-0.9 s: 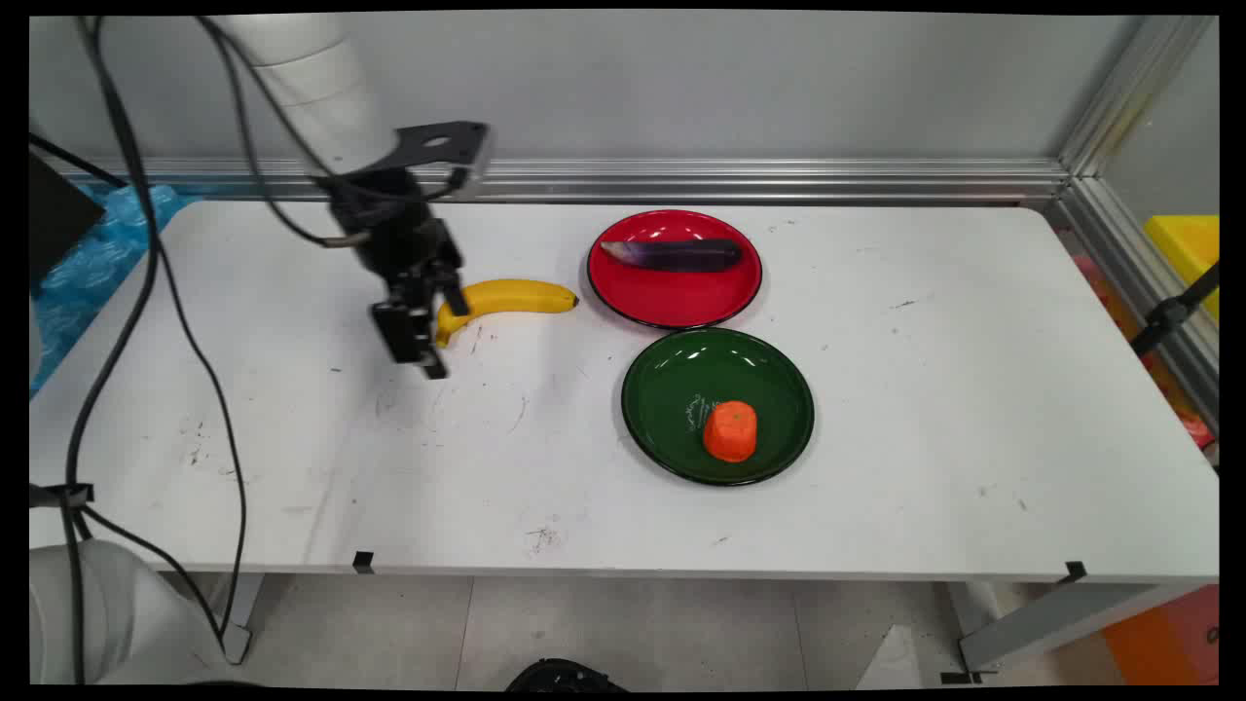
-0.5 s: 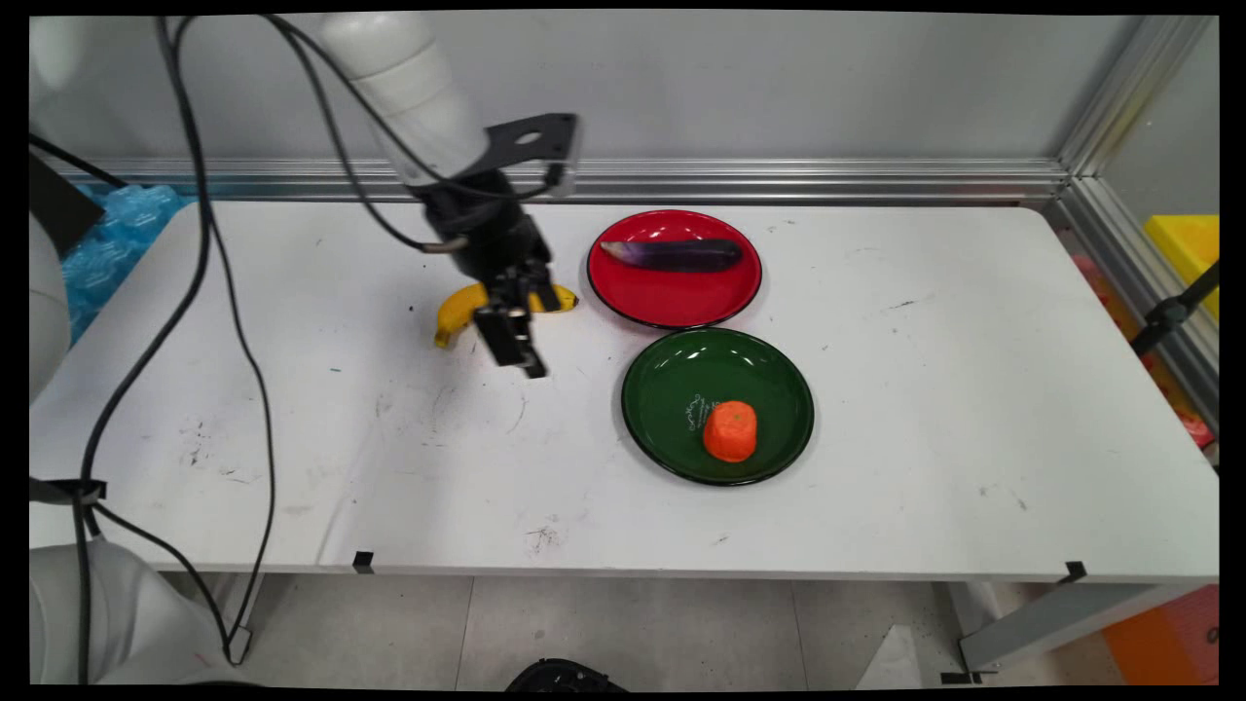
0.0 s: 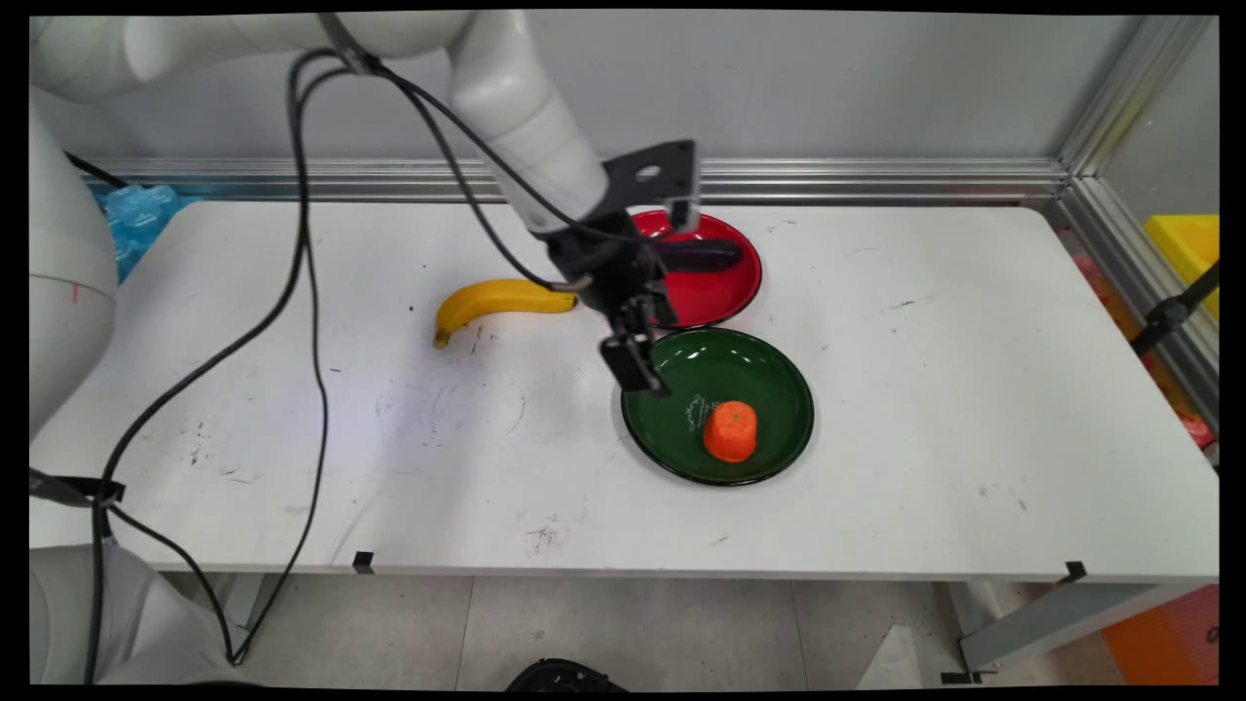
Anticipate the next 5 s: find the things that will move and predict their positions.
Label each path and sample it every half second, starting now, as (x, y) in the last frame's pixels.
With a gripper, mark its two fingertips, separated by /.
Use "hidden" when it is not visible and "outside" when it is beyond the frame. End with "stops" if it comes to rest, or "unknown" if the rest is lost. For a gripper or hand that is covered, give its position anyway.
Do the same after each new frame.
orange carrot piece: (730, 430) (730, 430) (730, 430) (730, 430) (733, 432) (734, 417) (726, 364) (712, 306) (702, 286) (693, 281) (685, 283)
robot gripper: (660, 391)/(670, 323) (710, 419)/(716, 351) (730, 442)/(734, 374) (733, 451)/(736, 390) (737, 450)/(737, 402) (738, 433)/(739, 391) (730, 377)/(731, 337) (714, 317)/(716, 280) (704, 298)/(706, 262) (695, 292)/(697, 258) (688, 293)/(690, 259)

